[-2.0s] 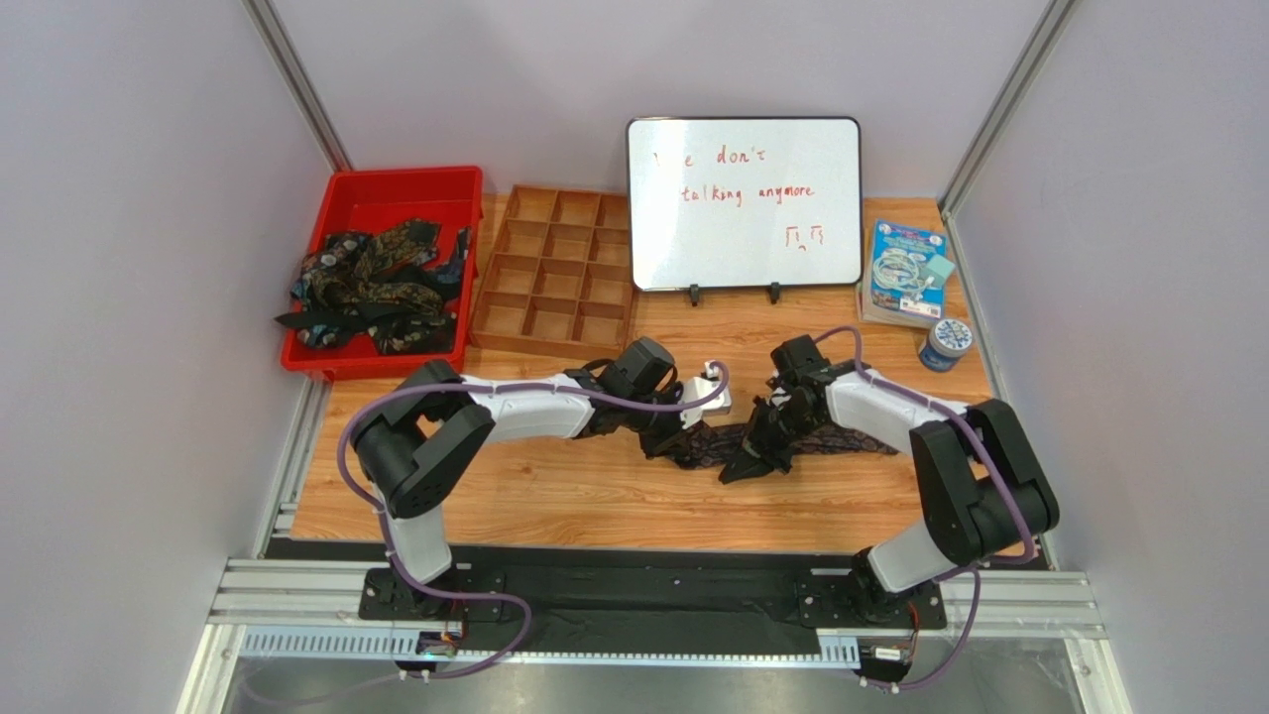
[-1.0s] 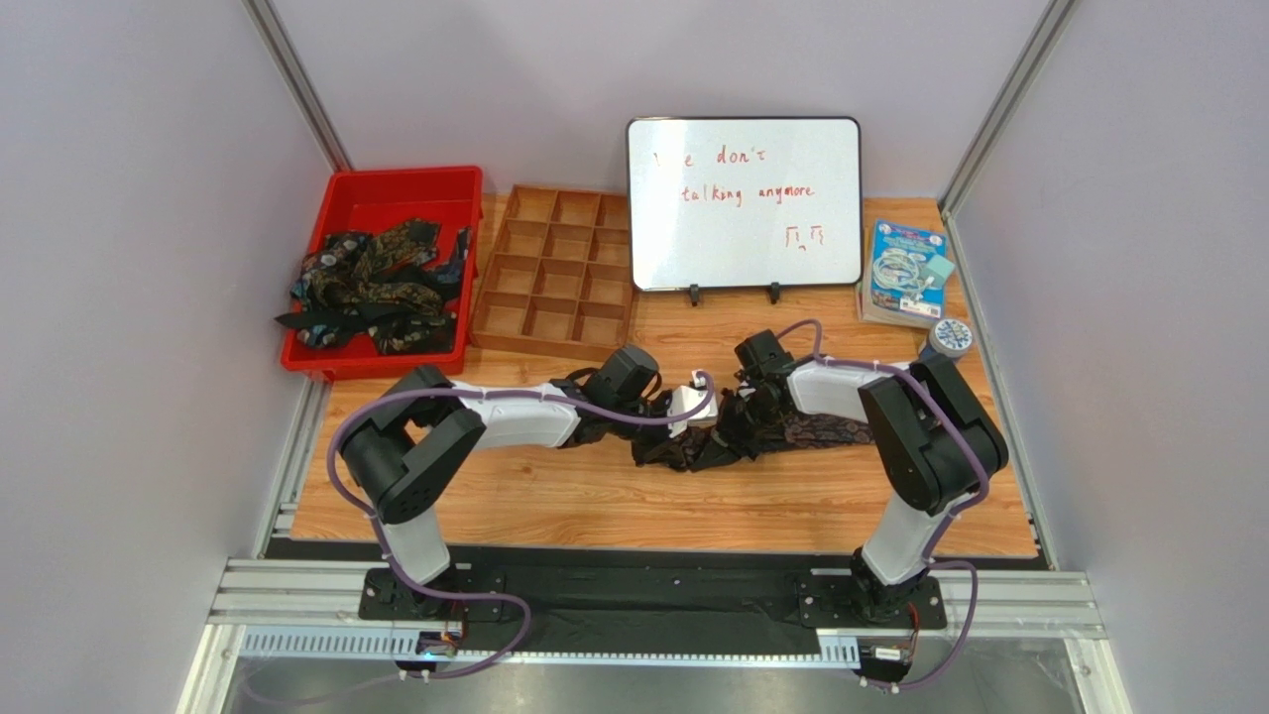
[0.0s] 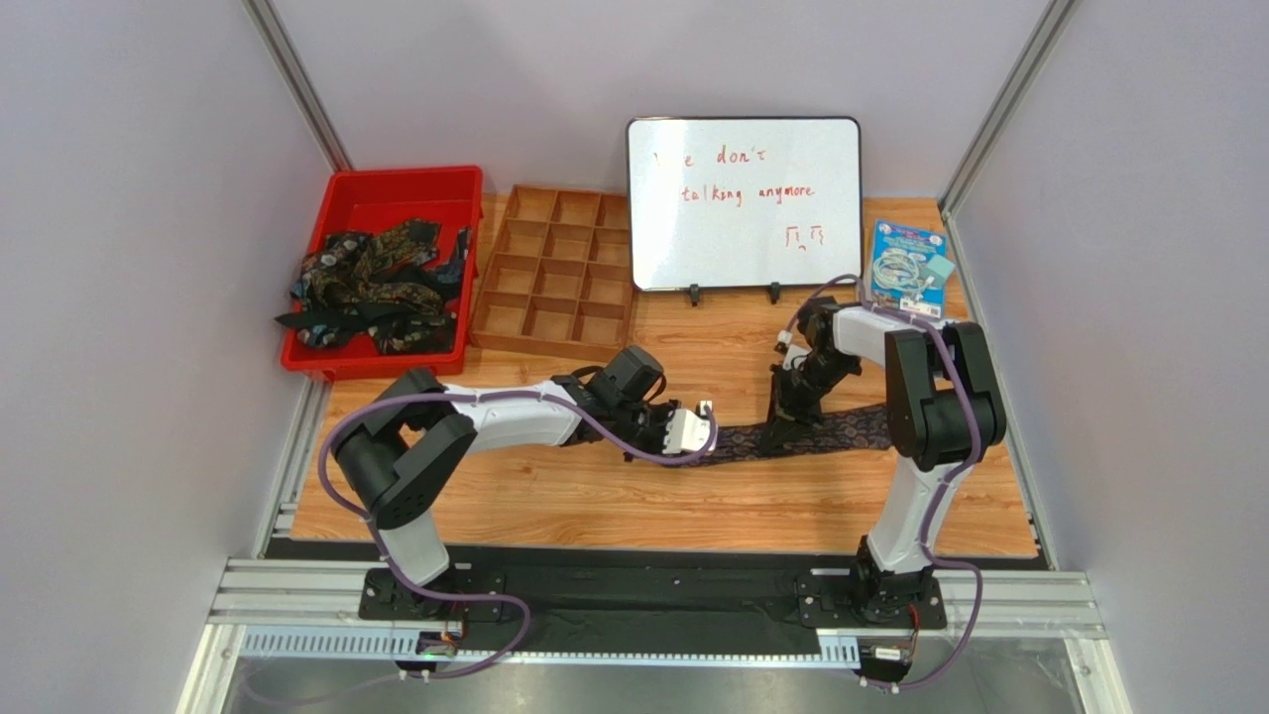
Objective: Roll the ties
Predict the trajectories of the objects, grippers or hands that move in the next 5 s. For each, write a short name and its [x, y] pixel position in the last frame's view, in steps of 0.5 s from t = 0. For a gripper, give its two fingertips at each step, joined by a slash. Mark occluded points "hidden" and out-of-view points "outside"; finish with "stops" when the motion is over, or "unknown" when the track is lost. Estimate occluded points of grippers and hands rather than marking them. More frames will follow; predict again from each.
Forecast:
robot's right gripper: [765, 449]/[765, 449] [757, 421]/[764, 424] [700, 422]/[715, 429] [687, 445]/[697, 449] [693, 454]/[694, 454] [693, 456]/[694, 456] [693, 455]/[693, 455] [694, 454]/[694, 454] [694, 447]/[699, 450] [707, 425]/[707, 425] [696, 450]/[696, 450]

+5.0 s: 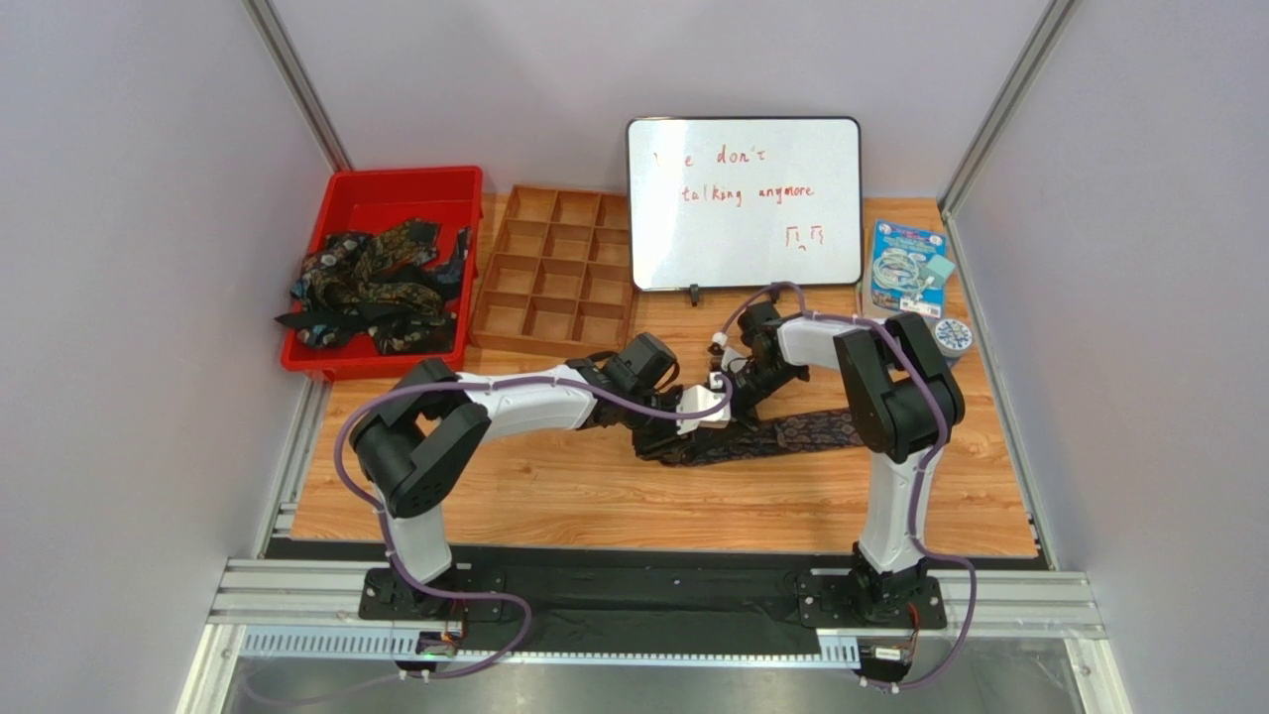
robot's left gripper: [677, 441]/[678, 460] [665, 438]/[667, 461] [694, 435]/[695, 452] [697, 441]/[699, 455] [698, 443]/[699, 455] [698, 443]/[699, 455] [687, 436]/[688, 461] [672, 432]/[673, 470] [687, 436]/[689, 457] [718, 430]/[720, 454] [717, 432]/[718, 449]
robot's right gripper: [696, 449]/[696, 449] [697, 449]/[697, 449] [697, 448]/[697, 448] [704, 443]/[706, 444] [717, 423]/[729, 431] [706, 435]/[713, 439] [713, 449]/[713, 449] stops

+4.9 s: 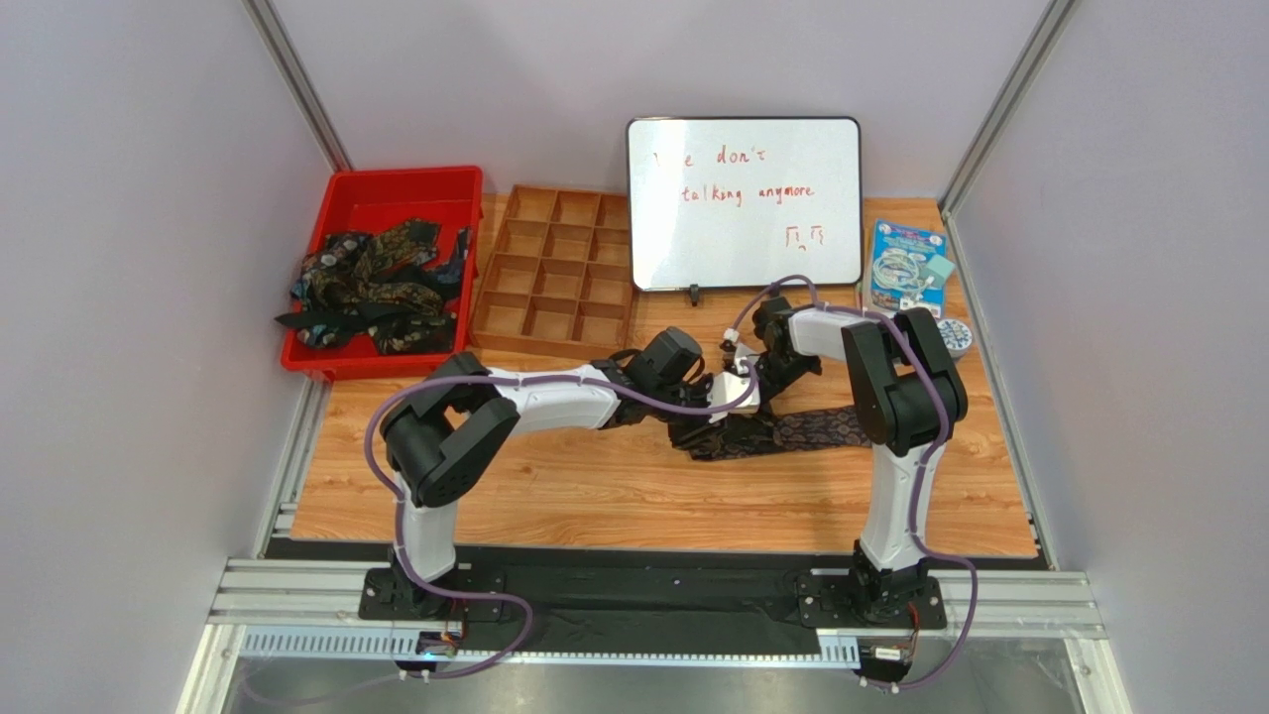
robot's left gripper: [717, 431]/[719, 449] [709, 444]/[709, 460] [709, 444]/[709, 460] [696, 442]/[697, 467] [673, 432]/[677, 471] [685, 443]/[688, 464] [713, 432]/[717, 454] stops
robot's right gripper: [711, 446]/[711, 446] [725, 446]/[729, 448] [718, 436]/[718, 436] [716, 447]/[716, 447] [716, 447]/[716, 447] [715, 448]/[715, 448] [713, 448]/[713, 448] [713, 448]/[713, 448] [730, 436]/[738, 441] [712, 437]/[720, 442] [717, 441]/[717, 441]

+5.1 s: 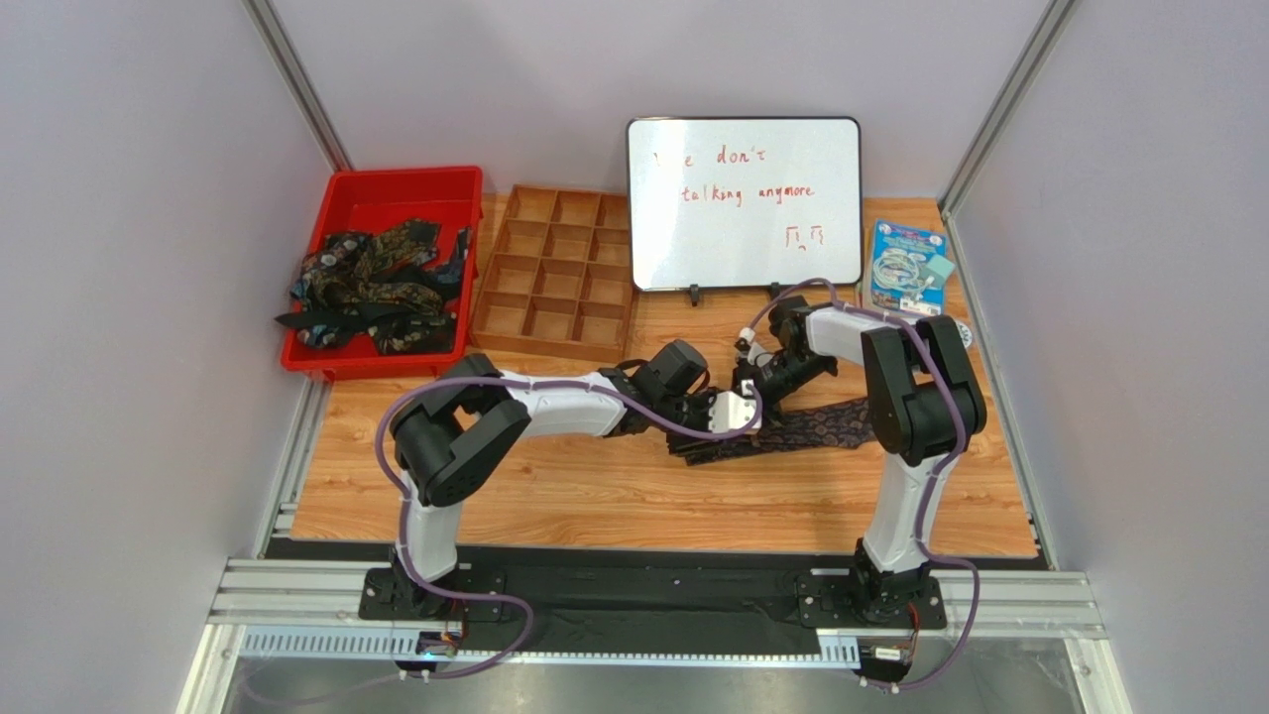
dark patterned tie: [785, 430] [783, 446] [772, 458] [771, 458] [771, 458] [770, 458] [769, 457] [770, 455] [773, 450] [779, 448] [785, 448]
robot's left gripper: [712, 437]/[712, 455] [703, 444]/[700, 462] [687, 458]/[684, 475] [688, 457]/[687, 474] [688, 457]/[687, 473] [688, 449]/[687, 483] [675, 438]/[677, 483] [690, 439]/[691, 469] [712, 435]/[713, 463] [715, 439]/[716, 456] [718, 444]/[718, 461]
robot's right gripper: [718, 441]/[718, 441] [723, 447]/[723, 447] [729, 446]/[729, 446] [700, 449]/[710, 456] [694, 460]/[694, 460] [706, 461]/[706, 461] [713, 464]/[713, 464] [712, 460]/[712, 460] [708, 454]/[708, 454] [712, 453]/[712, 453] [730, 440]/[742, 445]

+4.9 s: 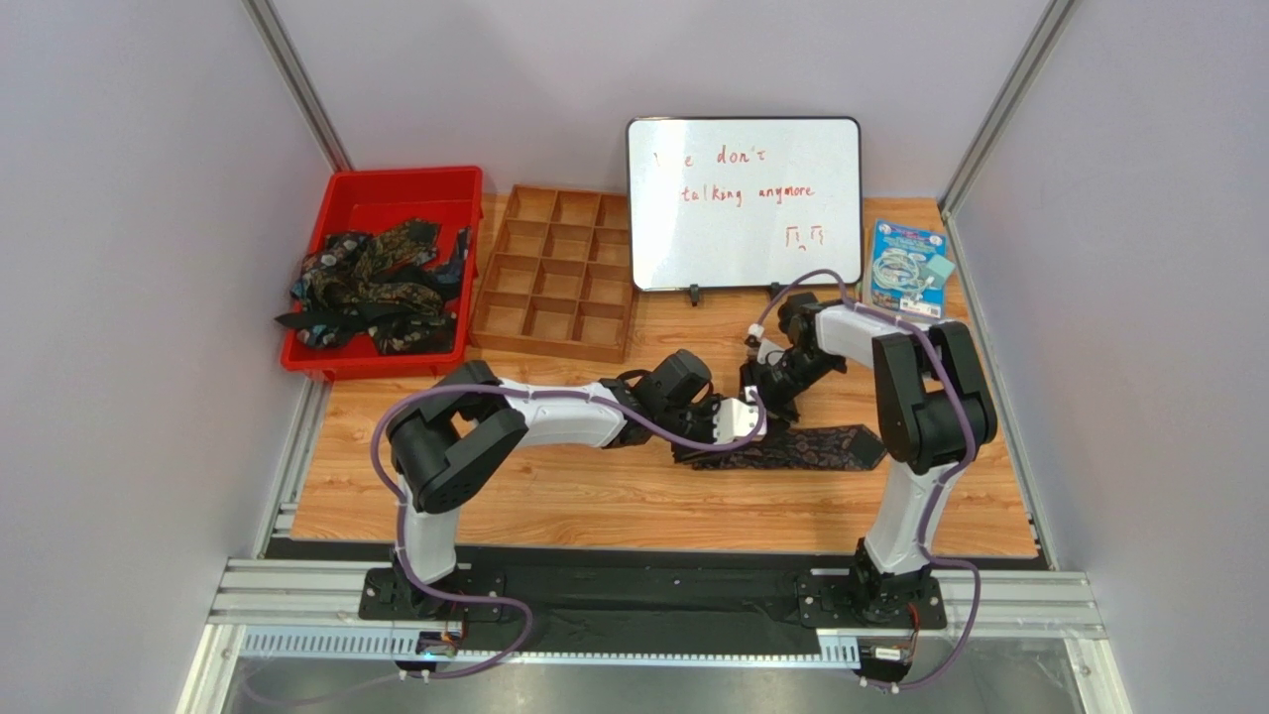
dark patterned tie: [785, 448] [785, 448] [784, 445] [781, 433] [778, 431] [777, 429] [777, 427] [767, 426] [762, 433] stops
robot's left gripper: [717, 444]/[718, 461] [720, 444]/[720, 461] [716, 443]/[715, 463] [703, 431]/[700, 471] [695, 426]/[703, 472] [707, 427]/[715, 468] [720, 433]/[723, 446] [710, 434]/[714, 450] [704, 425]/[708, 441] [697, 433]/[700, 449] [697, 435]/[700, 450]
robot's right gripper: [729, 443]/[737, 447] [722, 442]/[733, 448] [725, 447]/[725, 447] [731, 449]/[731, 449] [733, 448]/[733, 448] [733, 446]/[733, 446] [731, 443]/[731, 443] [742, 423]/[743, 424] [742, 437]/[743, 437] [727, 428]/[739, 437] [707, 433]/[710, 436]

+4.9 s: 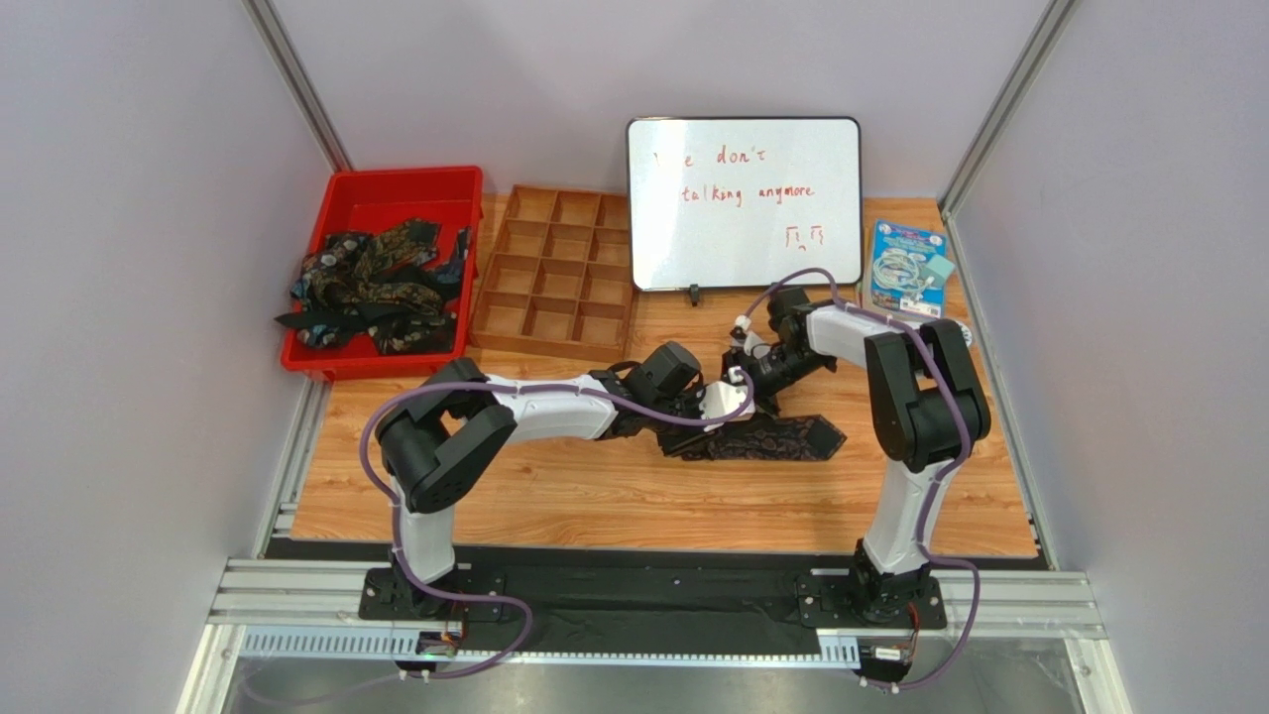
robot's left gripper: [698, 433]/[701, 449] [696, 431]/[697, 457] [700, 410]/[702, 451] [708, 413]/[710, 456] [703, 432]/[703, 449] [699, 432]/[700, 448] [696, 430]/[699, 447] [696, 429]/[698, 446] [695, 425]/[695, 458] [698, 402]/[701, 445] [706, 411]/[714, 455]
robot's right gripper: [706, 428]/[718, 437] [710, 437]/[710, 437] [723, 442]/[723, 442] [725, 440]/[725, 440] [725, 431]/[736, 439] [734, 439]/[740, 443] [733, 437]/[740, 442] [714, 422]/[728, 430] [721, 428]/[721, 428] [734, 432]/[734, 432] [737, 434]/[737, 434]

